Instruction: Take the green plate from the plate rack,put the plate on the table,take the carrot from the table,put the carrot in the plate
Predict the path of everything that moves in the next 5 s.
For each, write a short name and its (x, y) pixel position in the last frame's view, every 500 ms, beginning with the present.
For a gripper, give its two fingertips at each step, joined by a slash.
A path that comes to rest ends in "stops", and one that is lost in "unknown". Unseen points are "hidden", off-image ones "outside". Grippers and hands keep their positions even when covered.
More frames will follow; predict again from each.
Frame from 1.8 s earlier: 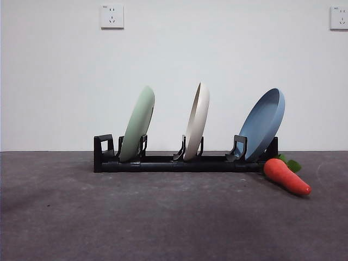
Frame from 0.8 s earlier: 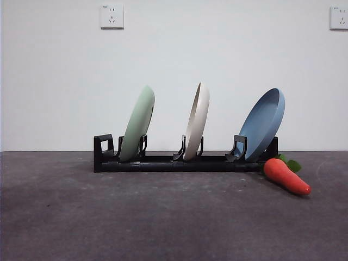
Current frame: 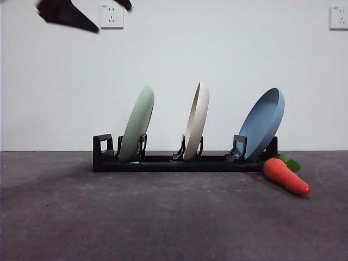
green plate: (137, 124) (137, 124) (137, 124) (138, 123) (131, 70) (128, 38) (157, 131) (177, 181) (182, 190) stops
left gripper: (99, 32)/(131, 10) (123, 97)/(154, 90) (139, 106)/(150, 105) (145, 104)/(152, 104) outside (143, 8)/(149, 11) (174, 123)/(179, 127) (199, 190)/(203, 195) (186, 162)/(201, 171) outside outside
right gripper: outside outside outside outside outside outside outside outside (333, 10)/(347, 46) (287, 106)/(330, 123) (260, 170)/(307, 173)

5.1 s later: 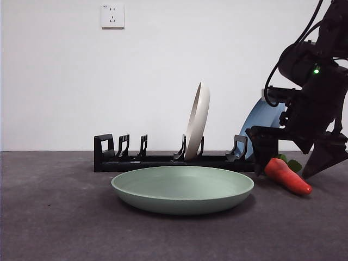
orange carrot with green leaves: (286, 175) (291, 176) (224, 153) (187, 175) (181, 181) stops
right gripper: (258, 176)/(304, 178) (270, 176)/(297, 173) (203, 151)/(227, 147) (167, 176)/(192, 171) (158, 119)/(212, 132) (264, 16)/(325, 65) outside outside outside outside outside

